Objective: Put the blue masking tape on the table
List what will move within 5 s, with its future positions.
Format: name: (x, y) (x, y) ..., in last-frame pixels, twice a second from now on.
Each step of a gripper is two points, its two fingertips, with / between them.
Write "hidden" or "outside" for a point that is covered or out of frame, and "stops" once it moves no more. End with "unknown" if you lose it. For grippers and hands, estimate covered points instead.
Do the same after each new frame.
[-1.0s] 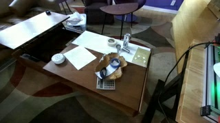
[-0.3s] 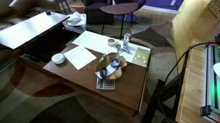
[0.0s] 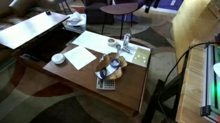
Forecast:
blue masking tape roll: (115, 63) (115, 63) (115, 63) (115, 63) (115, 63) (115, 63) (115, 63) (115, 63) (112, 62) (122, 60) (137, 68)
white paper slip: (107, 70) (107, 70) (107, 70) (107, 70) (107, 70) (107, 70) (107, 70) (108, 71) (111, 70) stops
black wristwatch: (103, 73) (103, 73) (103, 73) (103, 73) (103, 73) (103, 73) (103, 73) (105, 73) (110, 75) (113, 75) (114, 75)
gripper: (154, 8)/(147, 13) (149, 24)/(142, 28) (144, 36)/(137, 42) (131, 54)/(126, 60) (130, 55)/(123, 61) (126, 58)/(117, 62) (122, 59)/(116, 62) (121, 60)/(116, 63) (117, 60)/(116, 60) (126, 57)/(125, 57) (146, 67)/(145, 68)

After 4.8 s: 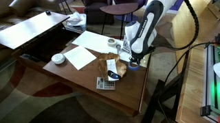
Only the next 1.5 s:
blue masking tape roll: (134, 66) (142, 73) (140, 76) (140, 76)
gripper: (139, 63)/(137, 63) (149, 72)/(147, 72) (146, 73)/(144, 73) (143, 69)/(140, 69)

